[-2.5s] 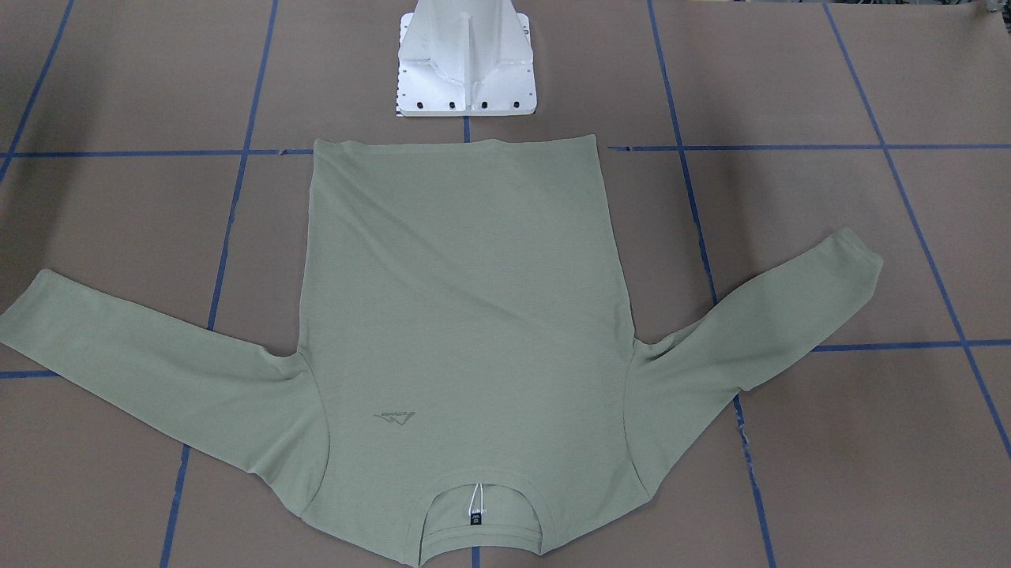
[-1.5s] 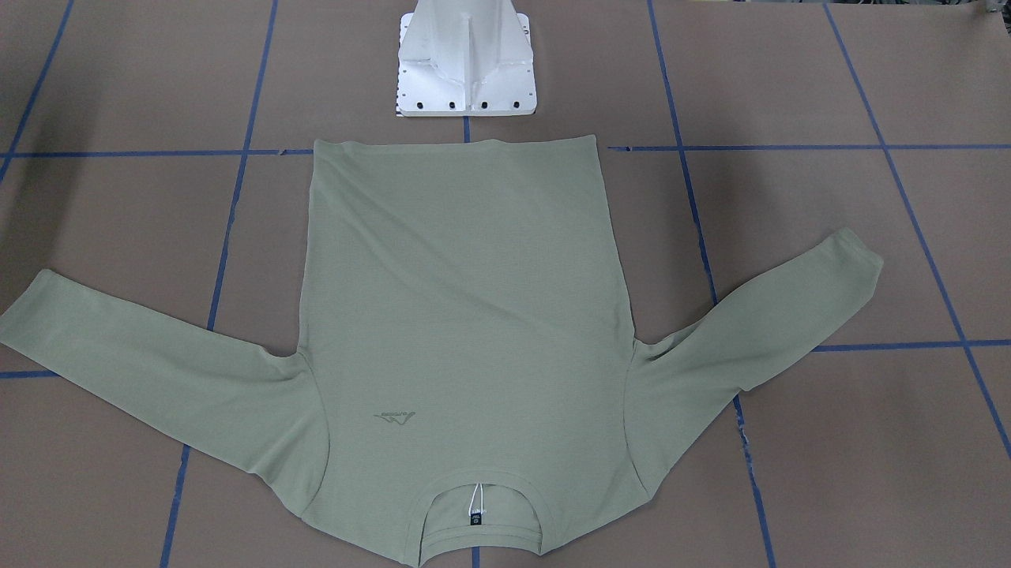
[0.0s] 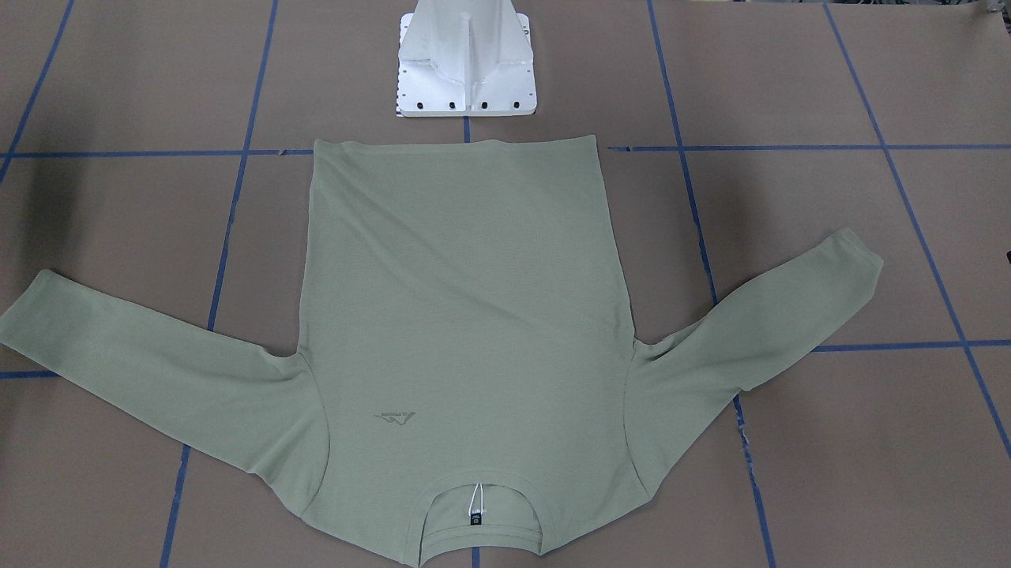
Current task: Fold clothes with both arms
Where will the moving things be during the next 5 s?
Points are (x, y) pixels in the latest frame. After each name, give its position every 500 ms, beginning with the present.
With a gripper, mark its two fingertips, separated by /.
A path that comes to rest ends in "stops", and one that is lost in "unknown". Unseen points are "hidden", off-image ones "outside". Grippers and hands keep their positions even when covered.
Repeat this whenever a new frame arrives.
robot's right gripper: outside (6, 289)/outside (24, 307)/outside (33, 314)/outside (38, 314)/outside (39, 313)/outside (38, 312)/outside (32, 320)/(0, 327) (23, 324)/(19, 325) (36, 317)/(34, 317) (86, 314)/(84, 315)

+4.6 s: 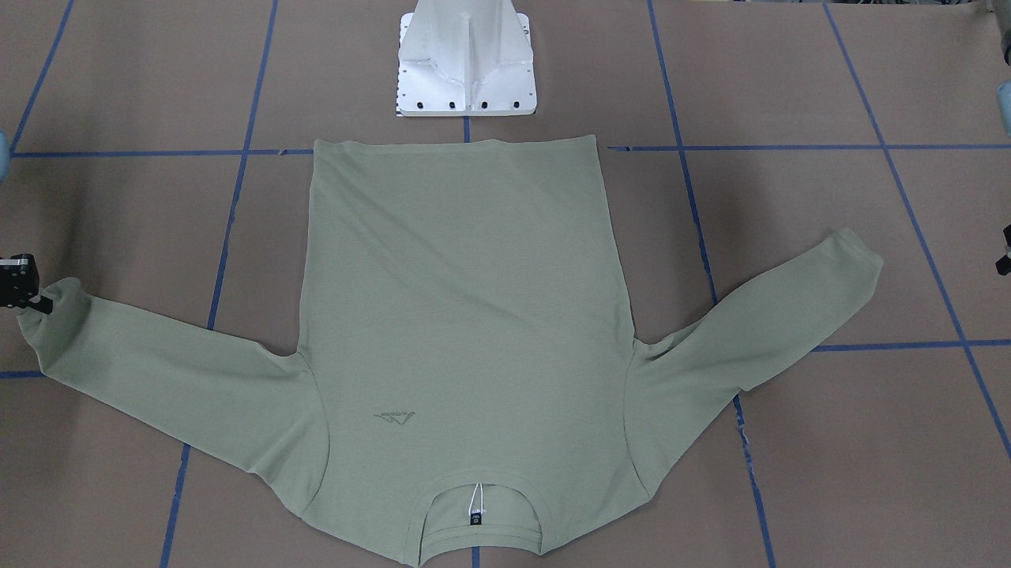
green long-sleeve shirt: (461, 350) (476, 350) (491, 349) (503, 348) stops
robot's left gripper: outside/(1004, 274) outside/(1004, 271) outside/(1004, 270) outside/(1005, 269) outside/(1004, 267) outside/(1003, 267) outside/(1003, 267) outside/(1003, 267) outside/(1003, 268) outside/(1000, 272) (989, 271)/(937, 265)
robot's right gripper: (45, 313)/(43, 314) (120, 318)/(118, 318) (265, 322)/(263, 323) (440, 328)/(438, 329) (558, 330)/(556, 331) (598, 308)/(595, 309) (595, 320)/(593, 321) (609, 335)/(606, 336) (666, 315)/(632, 330) (676, 306)/(615, 330) (602, 290)/(537, 306)

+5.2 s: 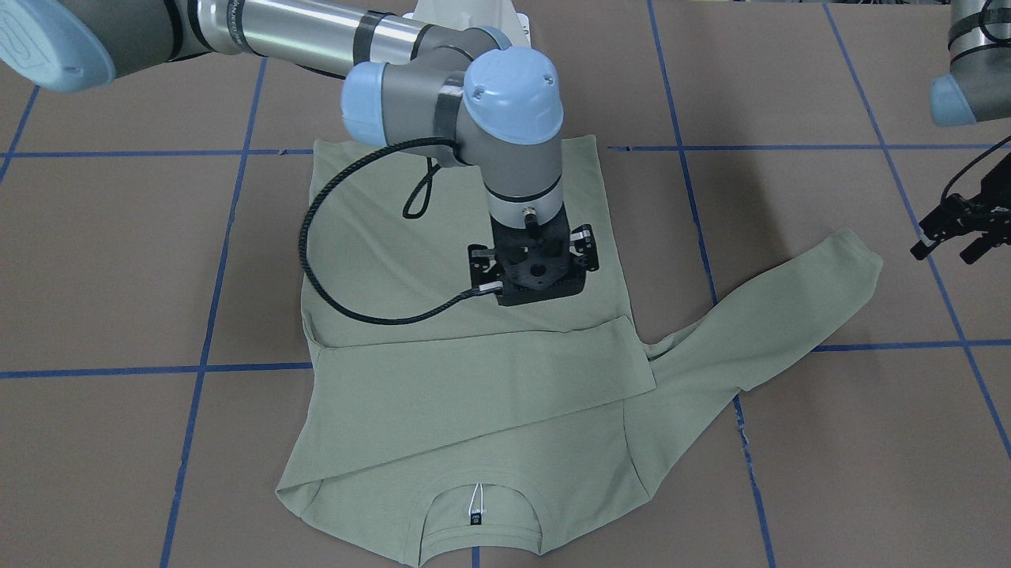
robot's left gripper: (957, 261)/(911, 258) (923, 262)/(878, 263) (895, 262)/(851, 264) (890, 261)/(846, 263) (888, 262)/(849, 264) (887, 262)/(852, 264) (878, 265)/(858, 266) (870, 266)/(867, 266) (860, 256)/(860, 256) (816, 269)/(815, 269) (761, 289)/(760, 289)
robot's right gripper: (563, 287)/(496, 299) (400, 273)/(329, 282) (279, 269)/(204, 281) (262, 268)/(186, 281) (261, 265)/(185, 278) (261, 257)/(184, 270) (261, 256)/(184, 270) (261, 255)/(184, 269) (251, 251)/(174, 264) (220, 249)/(142, 259) (184, 256)/(105, 266)

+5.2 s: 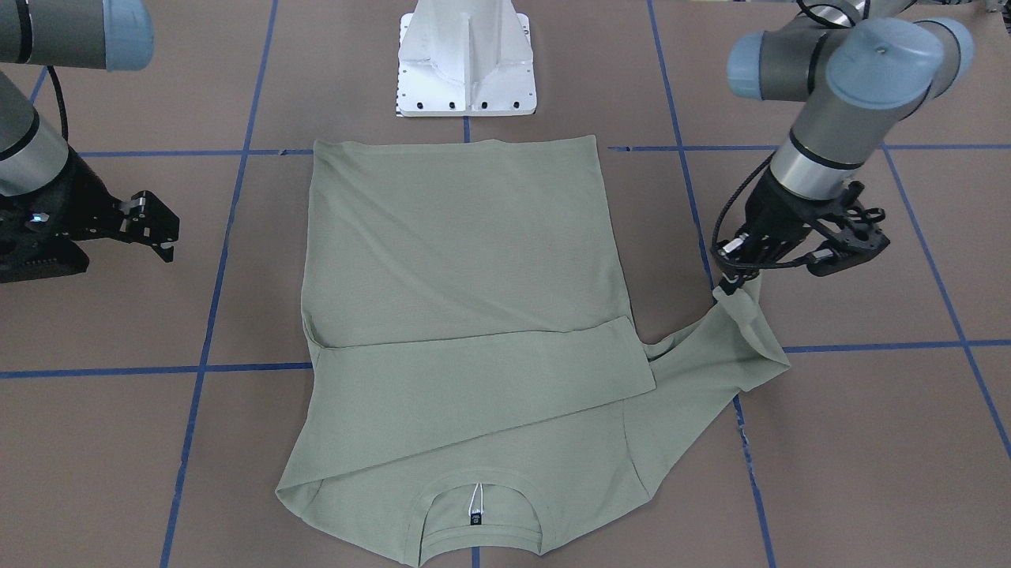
green long-sleeve shirt: (487, 350) (477, 350) (468, 349) stops
robot's left gripper: (727, 291)/(726, 292) (595, 301)/(594, 302) (411, 296)/(410, 297) (322, 291)/(321, 292) (319, 295)/(317, 295) (303, 264)/(276, 273) (338, 284)/(275, 298) (435, 251)/(374, 258) (567, 210)/(510, 209) (632, 176)/(576, 173) (638, 158)/(585, 156)
robot's right gripper: (171, 257)/(91, 267) (91, 252)/(10, 265) (25, 244)/outside (10, 246)/outside (9, 248)/outside (13, 255)/outside (23, 256)/outside (69, 262)/outside (175, 253)/(115, 262) (266, 210)/(213, 215) (325, 171)/(276, 175)

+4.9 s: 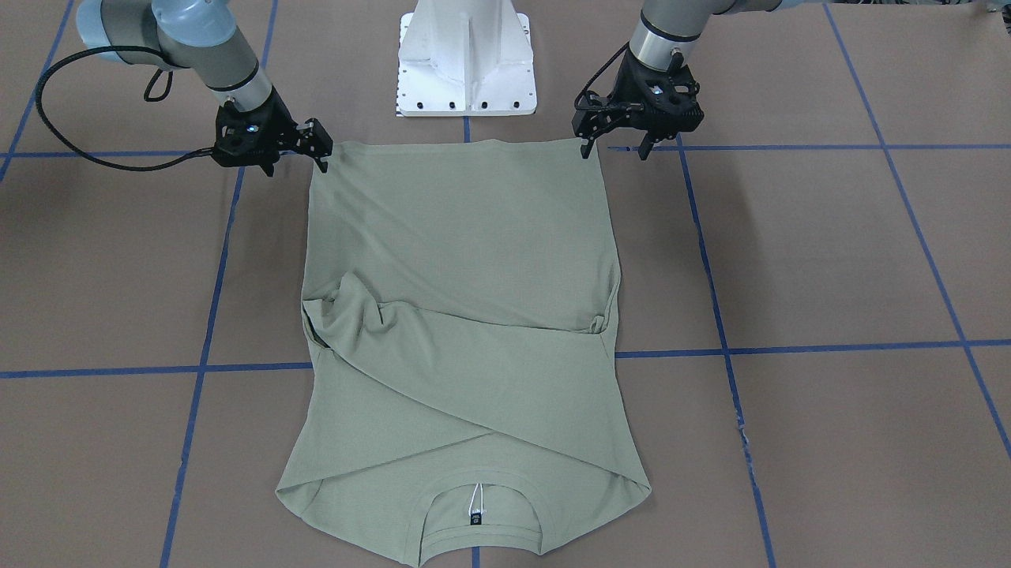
robot's left gripper: (640, 160)/(586, 158) (626, 150)/(575, 147) (625, 148)/(573, 145) (624, 146)/(572, 143) (624, 145)/(572, 141) (624, 142)/(572, 138) (624, 142)/(573, 138) (610, 134)/(563, 137) (601, 127)/(557, 135) (602, 132)/(562, 141) (601, 137)/(565, 145)
robot's right gripper: (321, 175)/(271, 179) (335, 158)/(287, 162) (345, 151)/(302, 154) (344, 151)/(305, 153) (337, 152)/(307, 154) (330, 153)/(315, 154) (330, 146)/(327, 146) stops

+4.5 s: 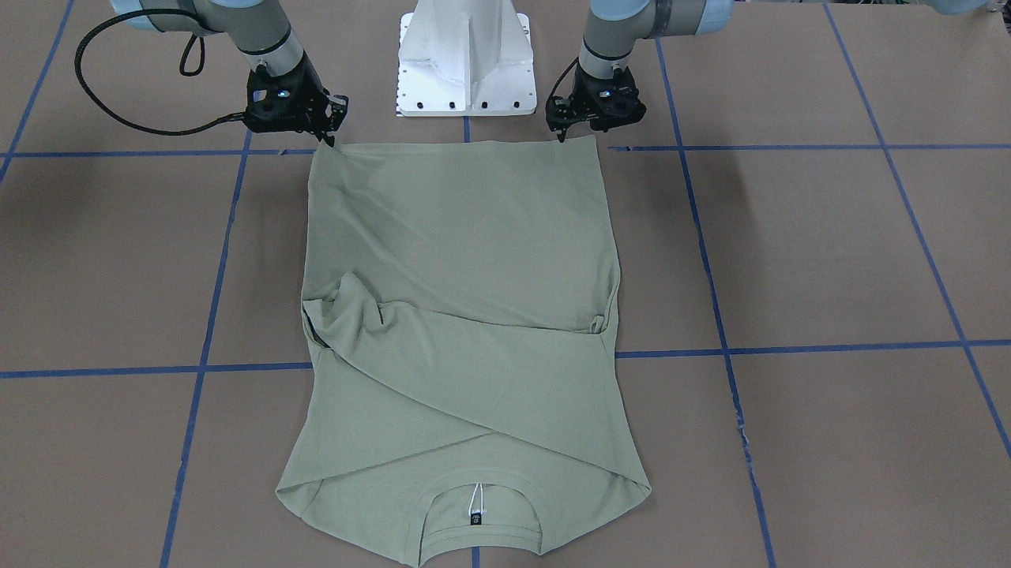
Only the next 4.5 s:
green long-sleeve shirt: (463, 349) (463, 349) (463, 349) (463, 349) (463, 349) (462, 347) (457, 329) (452, 288) (451, 246) (452, 256)
robot's left gripper: (602, 133)/(562, 141) (601, 137)/(565, 145) (601, 142)/(568, 149) (594, 145)/(574, 150) (587, 147)/(580, 149) (583, 146)/(580, 146) (577, 122)/(575, 122) (571, 68)/(568, 69) (567, 20)/(564, 20) (570, 32)/(567, 33)
robot's right gripper: (331, 146)/(329, 146) (330, 147)/(327, 148) (328, 149)/(326, 149) (327, 149)/(325, 149) (327, 149)/(325, 150) (324, 149)/(321, 149) (306, 136)/(304, 136) (292, 96)/(289, 96) (287, 46)/(284, 47) (292, 65)/(289, 65)

